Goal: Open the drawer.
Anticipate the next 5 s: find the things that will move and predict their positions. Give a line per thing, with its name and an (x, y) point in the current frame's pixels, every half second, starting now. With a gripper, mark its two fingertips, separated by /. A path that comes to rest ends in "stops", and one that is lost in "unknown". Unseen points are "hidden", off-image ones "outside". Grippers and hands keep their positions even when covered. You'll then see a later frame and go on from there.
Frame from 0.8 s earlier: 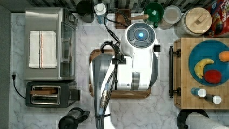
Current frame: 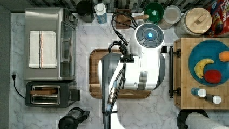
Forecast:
wooden drawer with black handle: (199, 73) (199, 73) (199, 73) (199, 73) (199, 73) (199, 73) (199, 73) (199, 73) (195, 73) (191, 73) (180, 73)
gripper: (141, 65)/(127, 52) (149, 64)/(132, 56) (163, 64)/(145, 61) (174, 63)/(157, 61) (183, 66)/(165, 64) (183, 65)/(166, 63) (176, 73)/(160, 72) (175, 74)/(160, 71) (175, 73)/(160, 70) (173, 73)/(158, 70) (154, 70)/(140, 67)

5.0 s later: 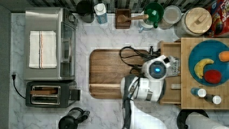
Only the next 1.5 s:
wooden drawer with black handle: (180, 73) (164, 73) (161, 73) (161, 73)
gripper: (154, 70)/(140, 67) (136, 70)/(122, 69) stops

